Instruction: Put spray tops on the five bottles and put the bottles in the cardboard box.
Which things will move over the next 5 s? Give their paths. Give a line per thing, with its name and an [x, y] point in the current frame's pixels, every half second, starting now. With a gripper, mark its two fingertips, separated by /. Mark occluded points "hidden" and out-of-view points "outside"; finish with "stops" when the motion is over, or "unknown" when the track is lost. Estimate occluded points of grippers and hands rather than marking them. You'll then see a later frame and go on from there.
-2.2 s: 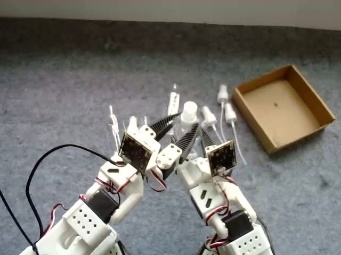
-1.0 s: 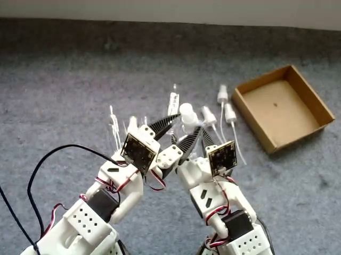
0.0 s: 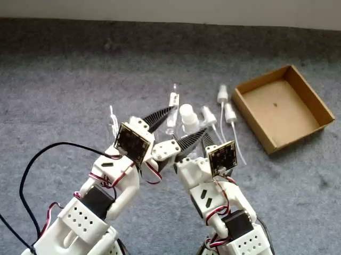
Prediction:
clear bottle with white spray top: [190, 134] [190, 132] [190, 127] [197, 125] [231, 114] [271, 99] [295, 86] [306, 75] [305, 72] [300, 63] [298, 61]
left gripper: [175, 106]/[207, 128] [175, 103]/[199, 118] [180, 104]/[189, 108] [172, 105]/[181, 108] [148, 120]/[157, 123] [139, 131]/[147, 134] [139, 141]/[147, 144] [140, 150]/[149, 154] [141, 150]/[149, 153] [144, 146]/[151, 149] [139, 143]/[146, 146]
right gripper: [173, 134]/[202, 127] [173, 134]/[202, 127] [173, 134]/[202, 127] [179, 131]/[210, 125] [211, 116]/[245, 114] [251, 99]/[287, 99] [276, 84]/[311, 88] [288, 73]/[320, 80] [289, 71]/[317, 78] [286, 64]/[310, 71] [285, 61]/[308, 67]

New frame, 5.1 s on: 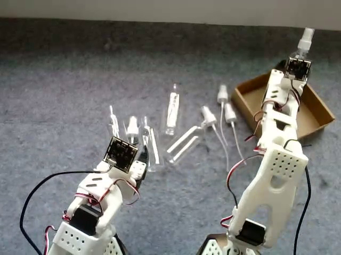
clear bottle with white spray top: [297, 61] [305, 49] [319, 38] [307, 37] [261, 50] [225, 68] [204, 85] [196, 94] [196, 96] stops
left gripper: [137, 142]/[145, 145] [137, 142]/[145, 145] [138, 142]/[145, 145] [143, 144]/[149, 149] [154, 151]/[157, 157] [151, 153]/[155, 158] [154, 156]/[158, 162] [157, 147]/[162, 152] [163, 143]/[168, 149] [171, 140]/[176, 148] [178, 137]/[183, 147]
right gripper: [285, 60]/[307, 66] [291, 49]/[315, 55] [302, 39]/[331, 46] [288, 36]/[322, 41] [240, 48]/[276, 47] [204, 71]/[238, 66] [181, 90]/[218, 86] [174, 99]/[208, 94] [173, 100]/[206, 96] stops

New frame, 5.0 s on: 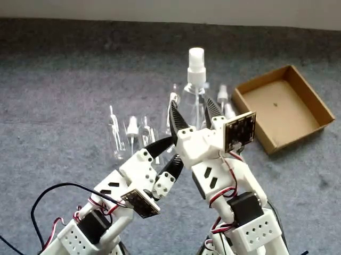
clear bottle with white spray top: [196, 97] [186, 102] [183, 108] [188, 108] [221, 100] [276, 91] [295, 79] [296, 74] [297, 68] stops
left gripper: [178, 137]/[183, 147] [184, 143]/[189, 157] [176, 136]/[181, 147] [172, 131]/[178, 140] [178, 135]/[182, 140] [178, 135]/[183, 141] [178, 136]/[183, 141] stops
right gripper: [172, 100]/[206, 97] [162, 106]/[197, 100] [159, 107]/[196, 104] [163, 105]/[202, 103] [196, 94]/[234, 97] [256, 79]/[291, 93] [275, 69]/[309, 83] [279, 66]/[309, 79] [283, 63]/[308, 76] [283, 62]/[306, 74] [281, 64]/[304, 74]

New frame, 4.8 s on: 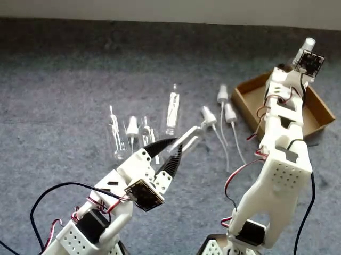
clear bottle with white spray top: [295, 66] [295, 66] [308, 65] [306, 64] [303, 64] [299, 64] [297, 64] [299, 64] [299, 65] [297, 69] [295, 73]
right gripper: [281, 64]/[304, 74] [281, 64]/[304, 74] [282, 64]/[309, 75] [283, 64]/[308, 74] [283, 65]/[307, 73] [283, 66]/[307, 72] [283, 67]/[307, 72] [284, 66]/[307, 75] [284, 67]/[307, 77] [281, 72]/[304, 81] [279, 77]/[302, 86]

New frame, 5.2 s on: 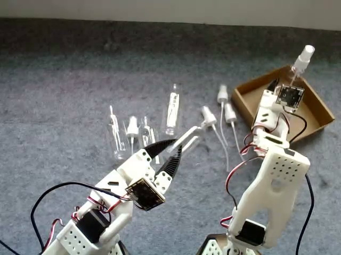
left gripper: [177, 139]/[182, 145] [177, 139]/[182, 145] [177, 139]/[182, 145] [177, 140]/[181, 145] [177, 140]/[181, 146] [165, 136]/[169, 141] [131, 134]/[139, 138] [93, 144]/[107, 146] [89, 148]/[101, 150] [90, 148]/[102, 150] [92, 148]/[103, 150]
right gripper: [278, 79]/[300, 88] [278, 79]/[308, 88] [280, 79]/[315, 92] [285, 80]/[321, 95] [285, 86]/[325, 99] [267, 97]/[309, 105] [232, 109]/[272, 111] [198, 124]/[234, 120] [188, 126]/[219, 130] [182, 129]/[208, 135] [180, 132]/[202, 138]

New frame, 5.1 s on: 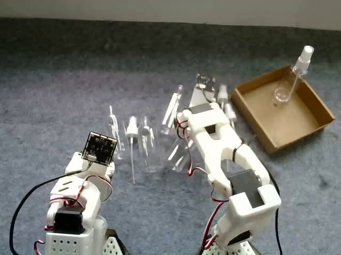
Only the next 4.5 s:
clear plastic bottle: [184, 148] [192, 142] [226, 149] hidden hidden [213, 185] [212, 183] [212, 183] [214, 158] [215, 143]
right gripper: [180, 133]/[201, 139] [183, 136]/[204, 134] [217, 141]/[240, 139] [214, 163]/[235, 160] [205, 172]/[224, 165] [201, 180]/[219, 171] [199, 179]/[218, 171] [200, 180]/[220, 173] [197, 155]/[223, 147] [196, 140]/[224, 131]

